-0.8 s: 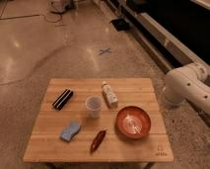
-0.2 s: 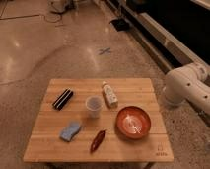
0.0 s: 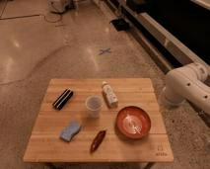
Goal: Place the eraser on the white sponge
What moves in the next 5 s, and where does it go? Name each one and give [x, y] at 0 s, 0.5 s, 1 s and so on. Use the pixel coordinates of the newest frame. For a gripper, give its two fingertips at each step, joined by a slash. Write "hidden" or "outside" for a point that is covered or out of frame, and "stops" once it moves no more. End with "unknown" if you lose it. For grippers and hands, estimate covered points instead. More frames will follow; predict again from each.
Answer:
robot's right gripper: [161, 120]/[156, 101] [161, 120]/[156, 101] [161, 120]/[156, 101] [157, 118]/[151, 100] [145, 114]/[136, 93] [132, 107]/[122, 88] [120, 102]/[108, 86] [108, 98]/[94, 83] [98, 94]/[83, 79] [97, 94]/[82, 79] [95, 95]/[80, 80]

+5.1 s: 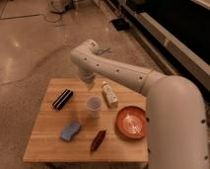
black eraser with white stripes: [63, 99] [63, 99] [63, 99] [63, 99] [63, 99] [63, 99] [64, 100] [65, 100] [68, 99] [69, 106] [70, 115]
robot's right gripper: [93, 94]/[79, 80] [84, 91]/[69, 80] [78, 91]/[62, 83] [73, 96]/[57, 90] [73, 99]/[57, 94] [75, 101]/[61, 96] [70, 101]/[62, 98] [67, 98]/[66, 97] [70, 97]/[69, 96] [72, 99]/[71, 99] [72, 111]/[71, 110]

